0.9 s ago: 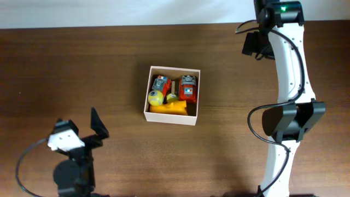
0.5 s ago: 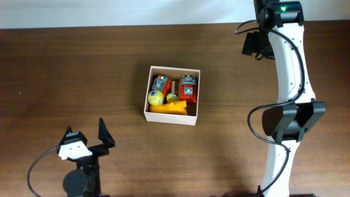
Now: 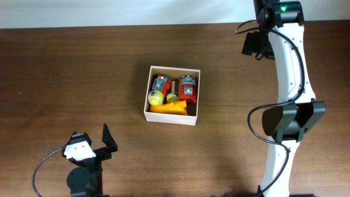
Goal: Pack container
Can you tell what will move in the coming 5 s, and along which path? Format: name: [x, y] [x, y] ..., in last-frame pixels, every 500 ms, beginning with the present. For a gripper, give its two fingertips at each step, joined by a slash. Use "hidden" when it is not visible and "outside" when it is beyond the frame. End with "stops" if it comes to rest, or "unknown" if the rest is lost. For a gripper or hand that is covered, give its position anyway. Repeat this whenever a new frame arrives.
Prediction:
robot's right gripper: [252, 53]/[280, 59] [252, 53]/[280, 59] [252, 53]/[280, 59] [251, 54]/[279, 59] [245, 40]/[281, 46] [271, 51]/[309, 62] [273, 88]/[303, 96] [260, 108]/[289, 111] [254, 114]/[283, 114] [249, 119]/[277, 119] [248, 120]/[276, 120]

